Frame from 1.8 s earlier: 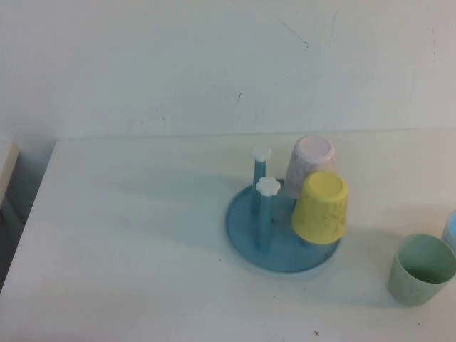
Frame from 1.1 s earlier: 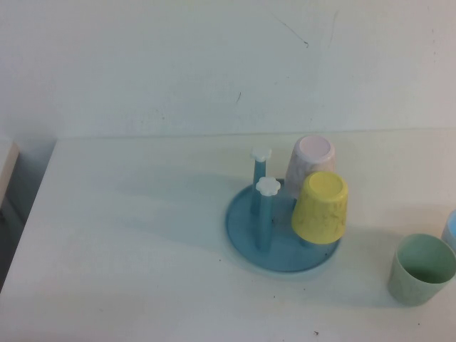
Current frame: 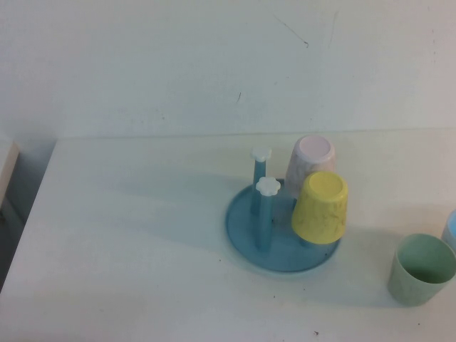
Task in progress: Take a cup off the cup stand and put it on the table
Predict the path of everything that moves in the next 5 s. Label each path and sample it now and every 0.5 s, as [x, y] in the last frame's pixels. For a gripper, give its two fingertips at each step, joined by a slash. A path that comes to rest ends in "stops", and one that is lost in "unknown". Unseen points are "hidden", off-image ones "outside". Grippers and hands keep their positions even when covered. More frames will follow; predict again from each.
yellow cup: [320, 207] [320, 207] [320, 207] [320, 207] [320, 207] [320, 207] [319, 208] [320, 194] [327, 200] [336, 224] [327, 205]
robot's right gripper: outside outside outside [449, 198]/[449, 198] [345, 201]/[362, 172] [313, 200]/[337, 169] [311, 216]/[333, 185] [308, 218]/[327, 191] [339, 139]/[364, 105] [365, 252]/[390, 232] [312, 170]/[316, 196]

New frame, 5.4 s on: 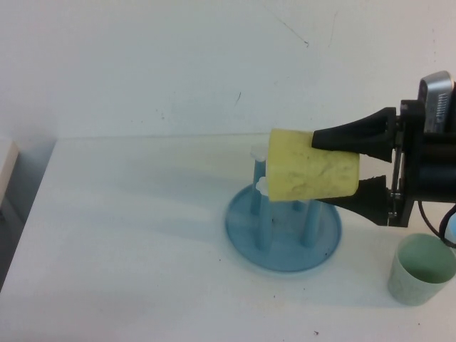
yellow cup: [311, 165] [310, 173] [310, 173] [310, 174] [310, 175] [310, 174] [310, 173] [311, 167] [310, 165] [310, 163] [312, 162]
robot's left gripper: outside outside outside [27, 329]/[27, 329] [125, 228]/[125, 228] [207, 204]/[207, 204] [267, 178]/[280, 191] [287, 163]/[307, 178] [261, 156]/[279, 165] [254, 152]/[268, 172] [275, 141]/[286, 158]
robot's right gripper: [313, 143]/[315, 186] [313, 150]/[313, 194] [312, 151]/[313, 193] [312, 153]/[313, 192] [312, 154]/[313, 191] [312, 153]/[313, 192] [312, 152]/[313, 192] [313, 149]/[315, 188] stops

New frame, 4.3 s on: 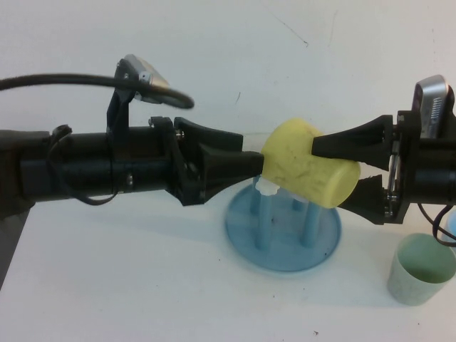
yellow cup: [309, 163] [311, 162] [313, 161] [314, 162] [315, 160] [315, 157] [314, 162] [285, 190] [155, 232] [119, 249] [146, 249]
robot's left gripper: [247, 146]/[264, 161] [264, 148]/[276, 169] [300, 158]/[307, 167] [318, 175]/[321, 178] [323, 177]/[323, 178] [322, 177]/[323, 178] [322, 176]/[323, 177] [308, 209]/[308, 211] [122, 252]/[123, 253] [144, 280]/[145, 281] [166, 272]/[168, 274]
robot's right gripper: [314, 149]/[315, 187] [314, 149]/[315, 187] [314, 149]/[316, 185] [316, 147]/[318, 180] [317, 143]/[318, 174] [316, 145]/[318, 168] [314, 154]/[318, 169] [351, 134]/[354, 154] [348, 161]/[354, 172] [348, 173]/[354, 180] [348, 184]/[355, 188]

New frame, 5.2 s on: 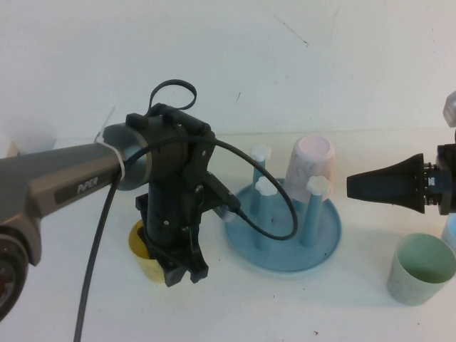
robot's left gripper: [163, 269]/[173, 283] [162, 239]/[185, 260] [188, 196]/[188, 196] [142, 285]/[142, 285] [115, 322]/[115, 322] outside outside outside stops
robot's right gripper: [348, 186]/[355, 190] [348, 188]/[355, 191] [355, 209]/[356, 210] [377, 205]/[377, 205] [411, 250]/[411, 250] [441, 213]/[441, 213] outside outside outside outside outside

